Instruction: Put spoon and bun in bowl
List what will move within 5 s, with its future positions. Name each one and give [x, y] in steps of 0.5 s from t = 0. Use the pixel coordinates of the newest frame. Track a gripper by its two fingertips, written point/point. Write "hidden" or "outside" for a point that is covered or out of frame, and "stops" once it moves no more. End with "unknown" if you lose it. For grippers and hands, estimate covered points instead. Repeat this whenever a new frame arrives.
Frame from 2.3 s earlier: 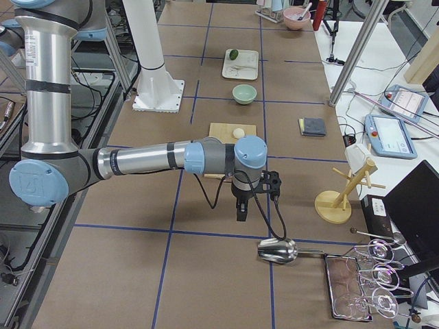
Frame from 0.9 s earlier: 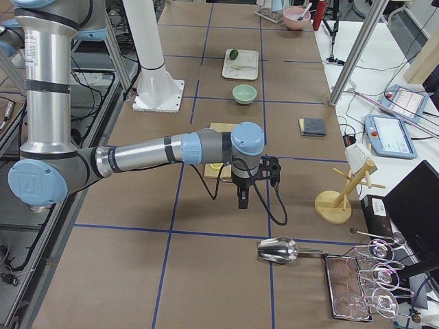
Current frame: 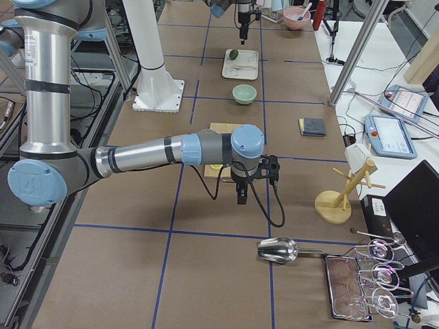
white spoon: [241, 67] [241, 67] [241, 67] [241, 67] [242, 67] [243, 67] [245, 74] [249, 84] [253, 93] stops
left gripper: [241, 204]/[241, 202] [240, 205]/[240, 203] [240, 206]/[240, 203] [239, 207]/[239, 204] [239, 206]/[239, 203] [239, 202]/[239, 199] [237, 188]/[238, 185] [235, 170]/[235, 167] [232, 153]/[233, 150] [234, 144]/[235, 141] [236, 138]/[237, 134]
right gripper: [243, 45]/[243, 43] [246, 59]/[246, 57] [246, 64]/[246, 62] [247, 66]/[247, 64] [247, 69]/[247, 67] [250, 69]/[250, 67] [250, 74]/[250, 71] [249, 80]/[249, 77] [248, 85]/[248, 83] [249, 79]/[249, 76] [249, 71]/[249, 68]

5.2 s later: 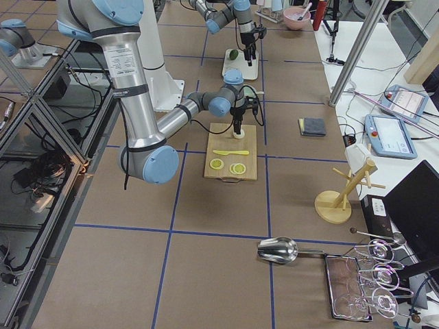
round white bun: [239, 133] [240, 128] [240, 122] [241, 115] [241, 106] [241, 97] stops
left gripper: [237, 134]/[238, 130] [238, 129]/[239, 125] [239, 123]/[240, 119] [239, 115]/[240, 111] [239, 106]/[240, 103] [239, 97]/[240, 94] [241, 115]/[241, 112] [243, 141]/[243, 138] [245, 167]/[245, 165] [240, 191]/[240, 188] [235, 211]/[235, 208]
right gripper: [250, 66]/[250, 64] [251, 63]/[251, 60] [251, 59]/[251, 57] [252, 53]/[252, 51] [252, 47]/[252, 45] [252, 41]/[252, 39] outside outside outside outside outside

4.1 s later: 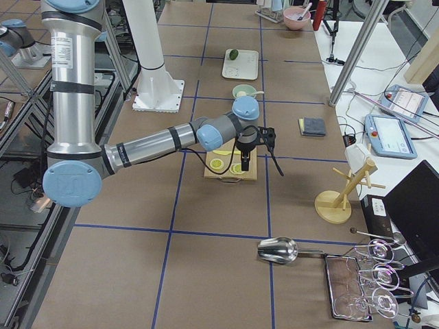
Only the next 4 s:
left gripper: [245, 171]/[245, 169] [239, 194]/[239, 191] [235, 211]/[235, 208] stops

